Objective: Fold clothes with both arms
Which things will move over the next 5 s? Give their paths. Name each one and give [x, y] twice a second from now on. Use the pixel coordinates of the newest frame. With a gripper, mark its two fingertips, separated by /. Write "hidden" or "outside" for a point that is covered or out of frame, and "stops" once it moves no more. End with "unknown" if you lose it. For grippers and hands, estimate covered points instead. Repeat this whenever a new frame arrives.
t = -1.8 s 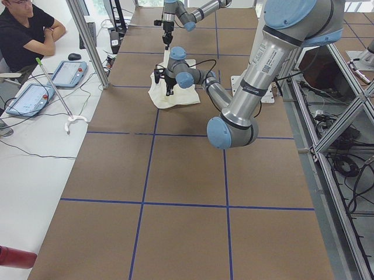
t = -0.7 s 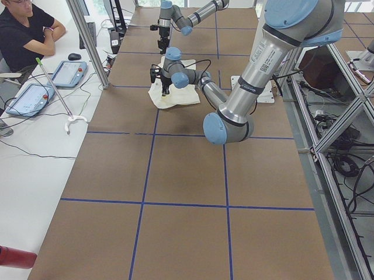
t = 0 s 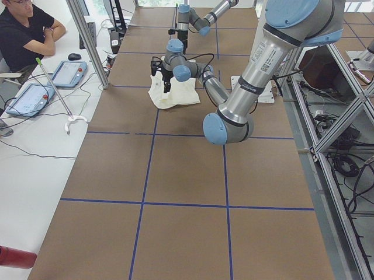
cream shirt: [174, 84] [174, 84] [174, 84] [174, 84] [174, 84] [174, 84] [197, 74] [199, 73] stops
robot's left gripper: [165, 93]/[164, 82] [165, 92]/[164, 80] [165, 92]/[164, 80] [165, 92]/[164, 81] [165, 92]/[164, 81] [165, 92]/[164, 81] [166, 94]/[164, 82] [167, 93]/[166, 82] [192, 92]/[188, 82] [215, 95]/[208, 87] [216, 95]/[210, 89]
robot's right gripper: [179, 56]/[183, 55] [190, 60]/[194, 57] [193, 62]/[196, 59] [194, 62]/[196, 61] [194, 61]/[194, 61] [202, 60]/[202, 60] [226, 56]/[226, 56] [233, 54]/[233, 53] [219, 49]/[220, 47] [211, 45]/[213, 44] [209, 44]/[211, 44]

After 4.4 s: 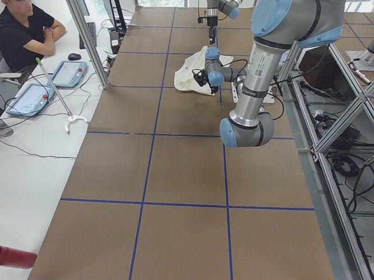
cream shirt: [201, 72] [201, 72] [201, 72] [201, 72] [201, 72] [200, 72] [200, 72] [195, 76] [189, 80] [182, 83] [175, 85]
robot's left gripper: [213, 94]/[206, 86] [217, 95]/[210, 89] [216, 96]/[209, 90] [215, 96]/[210, 91] [212, 94]/[212, 94] [211, 93]/[211, 93] [201, 95]/[201, 95] [187, 95]/[187, 95] [161, 94]/[161, 94] [146, 92]/[146, 92] [138, 94]/[138, 94]
robot's right gripper: [211, 45]/[213, 44] [209, 44]/[211, 44] [208, 44]/[210, 44] [208, 44]/[210, 43] [208, 44]/[210, 43] [207, 44]/[209, 43] [207, 44]/[209, 43] [206, 45]/[208, 44] [204, 45]/[207, 43] stops

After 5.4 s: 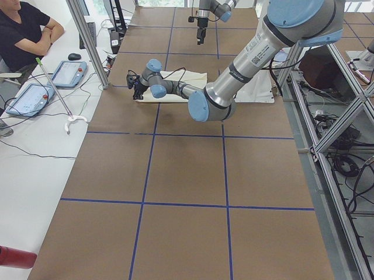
robot's left gripper: [135, 98]/[135, 98] [143, 103]/[142, 94] [155, 97]/[155, 86] [164, 96]/[164, 84] [166, 97]/[165, 85] [167, 98]/[166, 86] [167, 98]/[166, 86] [168, 98]/[167, 86] [169, 98]/[169, 86] stops
robot's right gripper: [199, 45]/[202, 44] [194, 51]/[197, 48] [194, 65]/[196, 58] [199, 76]/[199, 67] [201, 80]/[200, 71] [202, 80]/[200, 70] [202, 80]/[200, 70] [200, 78]/[199, 68] [198, 74]/[196, 64] [197, 68]/[196, 58] [190, 63]/[188, 54]

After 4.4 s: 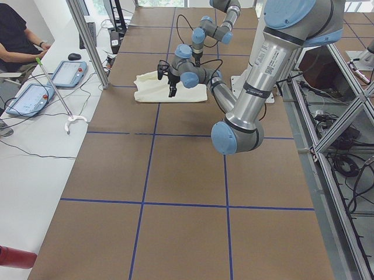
robot's left gripper: [170, 97]/[169, 85] [170, 96]/[170, 84] [170, 95]/[170, 84] [172, 93]/[172, 81] [176, 97]/[177, 84] [177, 96]/[177, 83] [177, 95]/[177, 82] [178, 94]/[178, 82] [196, 92]/[192, 79] [208, 96]/[202, 85] [207, 101]/[200, 92]
robot's right gripper: [198, 69]/[196, 59] [192, 64]/[191, 54] [177, 70]/[176, 60] [165, 72]/[164, 62] [162, 75]/[161, 66] [160, 77]/[159, 68] [149, 69]/[149, 60] [145, 65]/[144, 56] [159, 61]/[158, 54] [177, 57]/[177, 51] [182, 56]/[183, 50]

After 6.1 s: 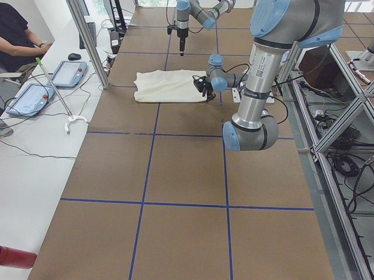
robot's right gripper: [182, 56]/[183, 51] [183, 57]/[184, 52] [188, 64]/[191, 59] [198, 75]/[203, 69] [203, 78]/[209, 72] [201, 81]/[208, 75] [201, 82]/[208, 76] stops

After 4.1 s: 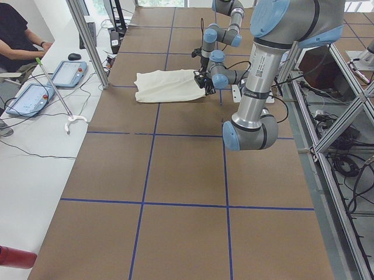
cream shirt: [171, 86] [171, 86] [171, 86] [171, 86] [171, 86] [171, 86] [172, 86] [174, 86] [181, 86] [188, 87] [191, 87]
robot's left gripper: [206, 95]/[206, 95] [206, 95]/[206, 95] [206, 95]/[206, 95] [206, 95]/[206, 95] [207, 95]/[206, 95] [207, 96]/[207, 96] [207, 96]/[207, 95] [207, 95]/[207, 94] [215, 89]/[215, 89] [229, 84]/[228, 84] [225, 83]/[225, 82]
robot's right gripper: [203, 79]/[205, 78] [203, 79]/[204, 79] [201, 80]/[206, 76] [200, 80]/[207, 75] [200, 81]/[207, 75] [201, 81]/[205, 77] [203, 80]/[204, 79] [203, 79]/[204, 79] [210, 77]/[210, 76] [224, 75]/[224, 75] [214, 72]/[214, 72]

